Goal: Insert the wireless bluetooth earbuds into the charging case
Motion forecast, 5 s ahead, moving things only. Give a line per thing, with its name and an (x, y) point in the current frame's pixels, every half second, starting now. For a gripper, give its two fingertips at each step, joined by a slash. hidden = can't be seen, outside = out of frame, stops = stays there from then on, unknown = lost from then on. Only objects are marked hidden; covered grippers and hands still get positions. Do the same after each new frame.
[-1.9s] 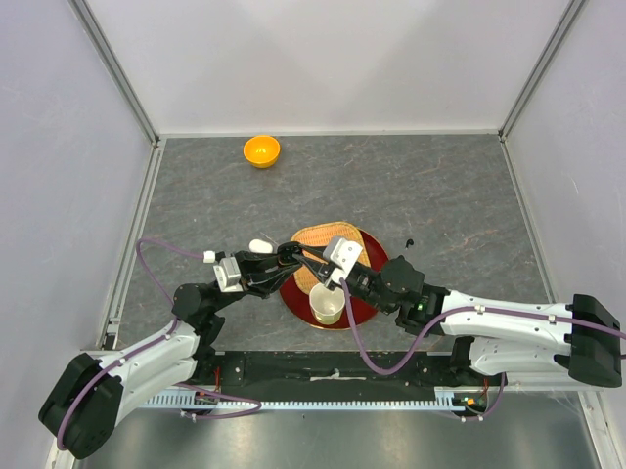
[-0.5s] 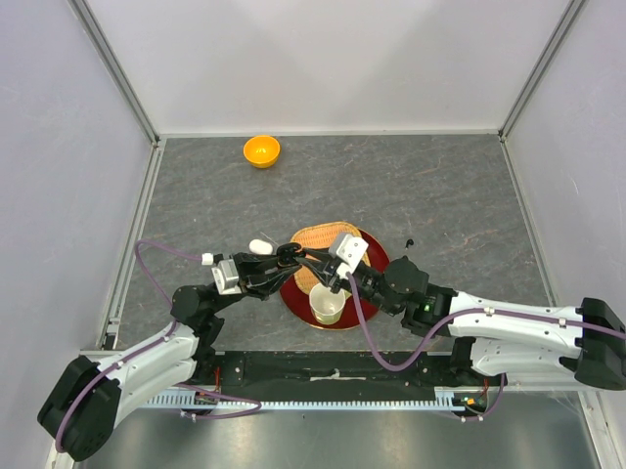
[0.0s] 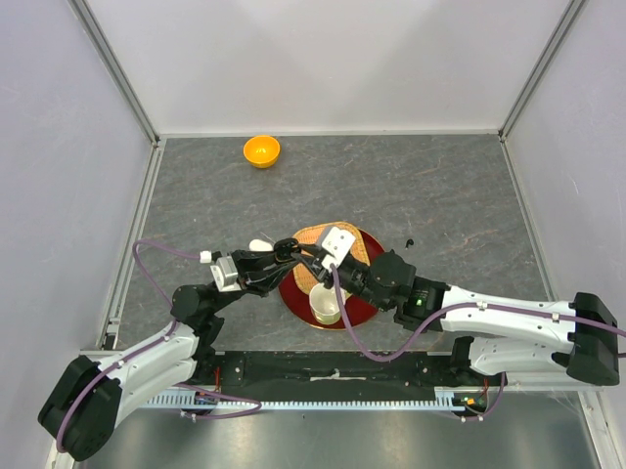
robot's right gripper: (294, 250)/(297, 245) (293, 256)/(316, 229) (341, 201)/(376, 189) (308, 249)/(315, 241) (304, 253)/(307, 249) (299, 251)/(301, 248) (307, 236)/(317, 225) (411, 184)/(439, 196) (407, 224)/(423, 237) (408, 228)/(419, 238) (409, 231)/(420, 240)

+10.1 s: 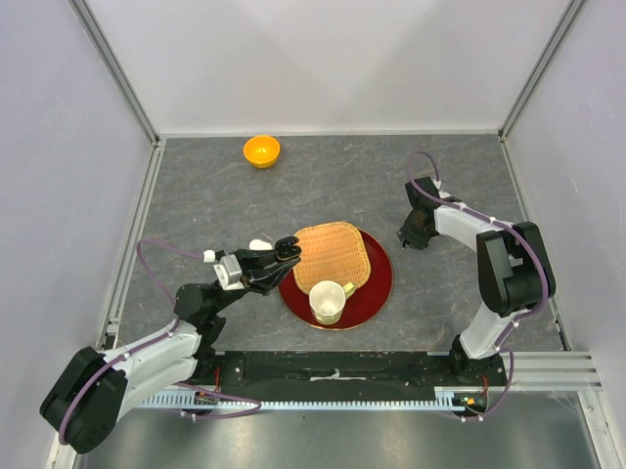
black earbud: (405, 243) (405, 243) (405, 243) (405, 243) (401, 239) (374, 218) (341, 221) (307, 232) (286, 244) stops
robot's right gripper: (404, 240)/(413, 245) (404, 241)/(413, 246) (406, 241)/(413, 245) (407, 240)/(412, 243) (406, 242)/(410, 244) (382, 206)/(386, 208) (341, 217)/(345, 217) (303, 234)/(308, 233) (291, 232)/(296, 231) (286, 239)/(290, 238) (284, 240)/(288, 239)

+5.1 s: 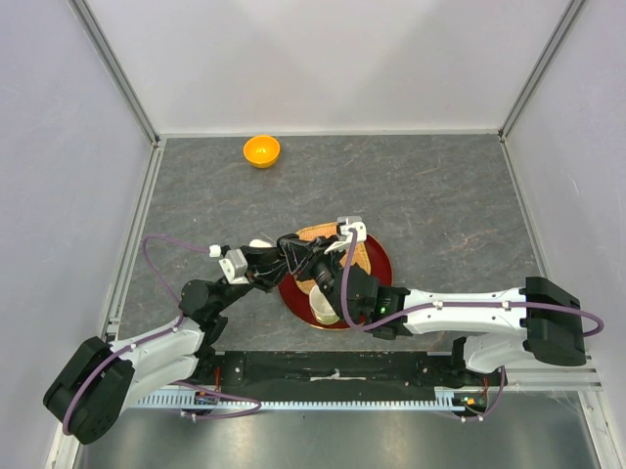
black charging case: (288, 245) (288, 246) (287, 246) (286, 246) (285, 246) (287, 247) (294, 252) (298, 256) (297, 243) (291, 180) (308, 184)
black earbud: (282, 246) (282, 248) (282, 249) (281, 251) (281, 252) hidden (291, 258) hidden hidden hidden hidden
robot's left gripper: (296, 246)/(300, 254) (295, 247)/(299, 254) (294, 248)/(299, 255) (293, 248)/(298, 255) (292, 247)/(297, 254) (292, 247)/(297, 254) (302, 252)/(305, 261) (304, 254)/(308, 263) (303, 241)/(307, 248) (294, 182)/(299, 185) (311, 194)/(316, 193)
robot's right gripper: (284, 240)/(288, 239) (284, 242)/(288, 242) (283, 245)/(288, 244) (282, 250)/(287, 249) (272, 254)/(289, 248) (280, 241)/(305, 230) (299, 212)/(322, 209) (291, 235)/(311, 230) (325, 230)/(349, 228) (364, 215)/(387, 221) (366, 226)/(389, 232)

